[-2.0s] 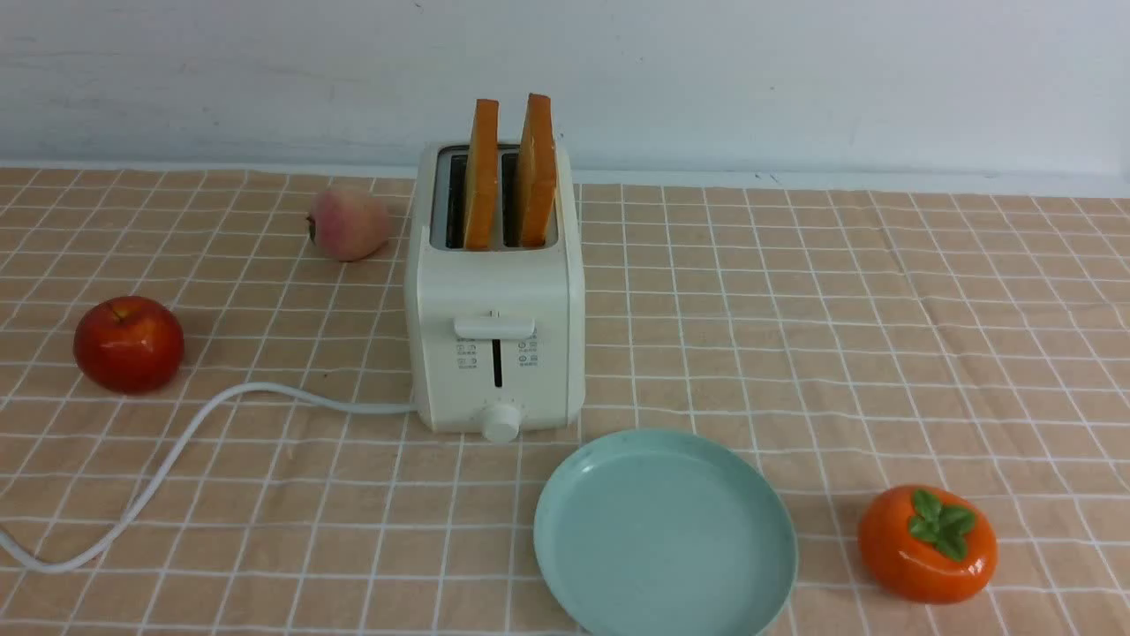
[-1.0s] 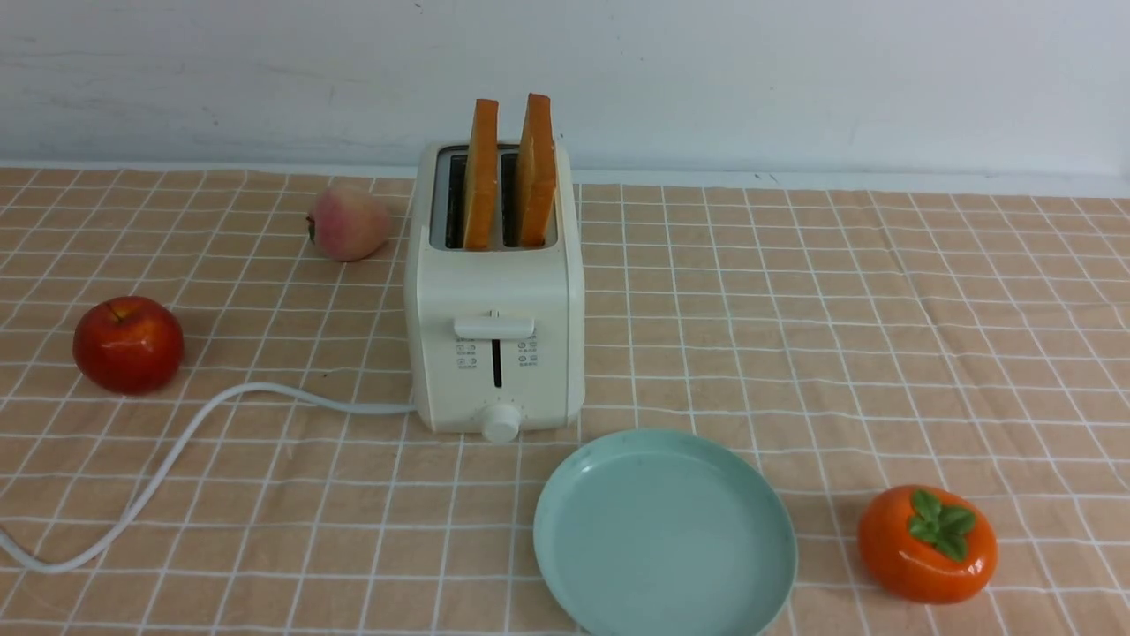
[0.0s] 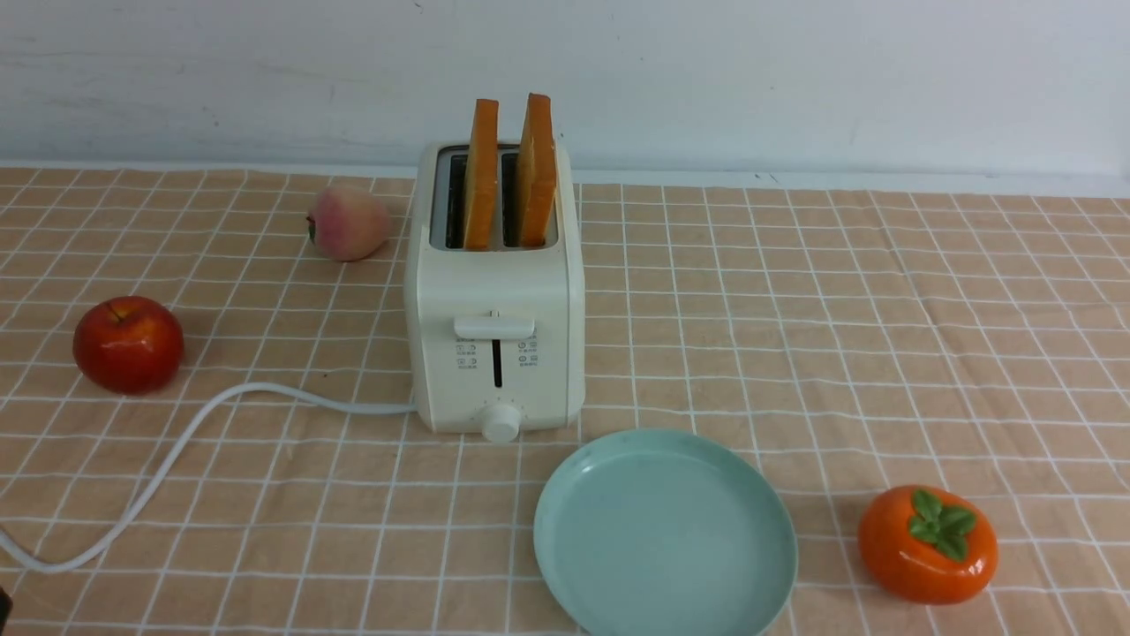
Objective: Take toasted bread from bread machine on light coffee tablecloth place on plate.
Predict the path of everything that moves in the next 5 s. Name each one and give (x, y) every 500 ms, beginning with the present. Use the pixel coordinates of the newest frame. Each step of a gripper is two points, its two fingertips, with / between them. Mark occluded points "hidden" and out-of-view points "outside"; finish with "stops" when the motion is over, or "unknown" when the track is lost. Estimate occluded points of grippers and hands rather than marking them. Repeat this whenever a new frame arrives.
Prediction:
toasted bread slice: (537, 180) (537, 180) (537, 180) (537, 180) (537, 180) (537, 180) (537, 180) (622, 149) (872, 62) (703, 454) (676, 516)
robot's left gripper: outside outside outside outside (5, 557)/(57, 527) (240, 473)/(277, 455) (250, 526)/(289, 512) (262, 543)/(300, 527) (263, 535)/(300, 519) (268, 576)/(306, 561) (270, 592)/(309, 576)
robot's right gripper: outside outside outside outside (1064, 360)/(1109, 375) (599, 196)/(630, 203) (520, 173)/(574, 176) (531, 176)/(548, 177) outside (718, 419)/(736, 415) (642, 487)/(681, 483)

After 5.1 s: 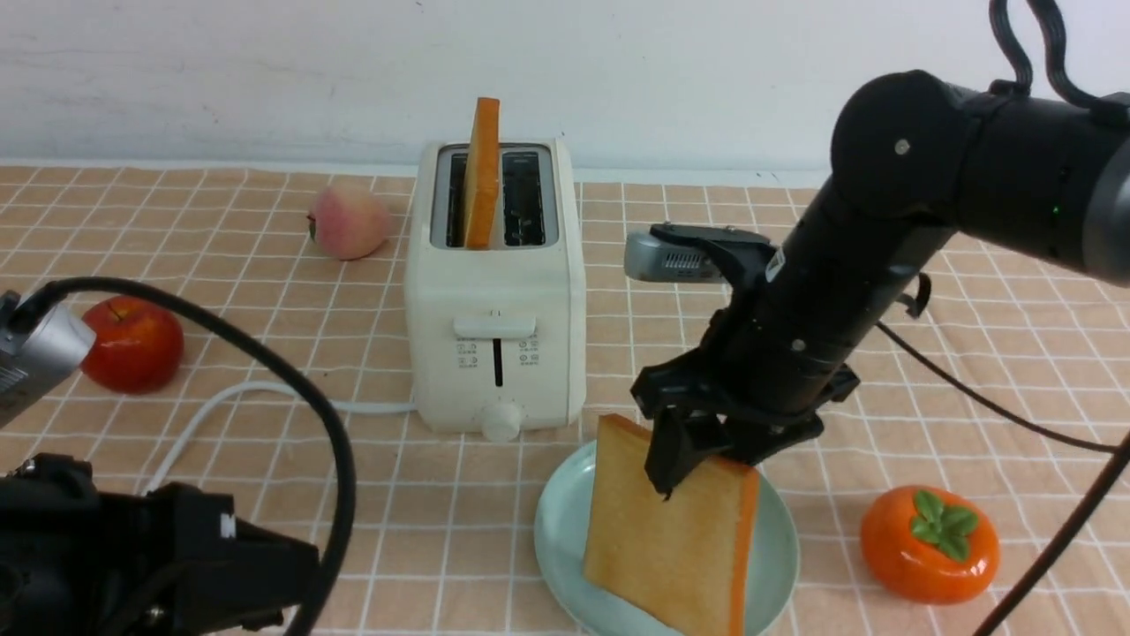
toasted bread slice: (482, 182) (482, 182) (482, 182) (463, 151) (416, 73) (510, 201) (697, 465) (678, 482) (652, 516) stops
robot's left gripper: (271, 590)/(310, 574) (306, 412)/(342, 395) (433, 179)/(518, 162) (471, 179)/(547, 180) (434, 120)/(442, 120) outside (632, 424)/(639, 424) (637, 471)/(649, 463) (530, 485)/(614, 462) (132, 462)/(176, 458) outside
robot's right gripper: (651, 480)/(708, 470) (773, 308)/(864, 285) (944, 270)/(1028, 246) (953, 280)/(1037, 258) (968, 295)/(1049, 272) (1002, 288)/(1082, 260) (1008, 290)/(1086, 255) (1008, 290)/(1086, 255) (1008, 290)/(1086, 255) (1092, 300)/(1115, 294) outside

